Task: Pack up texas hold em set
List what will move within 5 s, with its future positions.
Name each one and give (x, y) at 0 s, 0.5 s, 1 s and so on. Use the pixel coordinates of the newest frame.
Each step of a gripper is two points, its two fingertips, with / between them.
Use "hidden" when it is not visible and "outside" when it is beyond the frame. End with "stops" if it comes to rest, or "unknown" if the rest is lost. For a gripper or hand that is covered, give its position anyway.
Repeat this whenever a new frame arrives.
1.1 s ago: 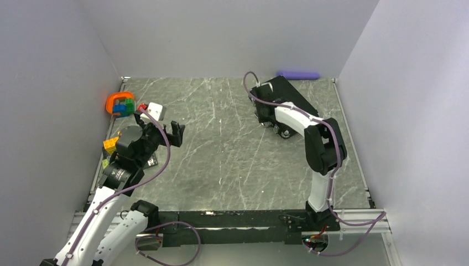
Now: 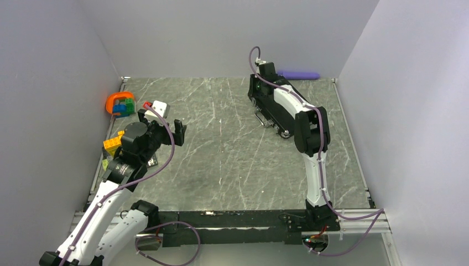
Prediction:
robot's left gripper: (163, 119)/(185, 125) (163, 119)/(185, 125) (163, 119)/(185, 125) (163, 119)/(186, 125) (163, 119)/(186, 125) (163, 119)/(186, 125) (163, 119)/(186, 125) (163, 119)/(186, 125) (162, 119)/(184, 124) (149, 119)/(172, 120) (141, 118)/(166, 120)
robot's right gripper: (249, 95)/(252, 95) (249, 97)/(251, 97) (249, 98)/(251, 98) (248, 100)/(250, 99) (248, 100)/(250, 100) (248, 100)/(249, 100) (238, 113)/(242, 111) (233, 116)/(238, 115) (246, 106)/(255, 105) (291, 104)/(301, 106) (308, 110)/(320, 112)

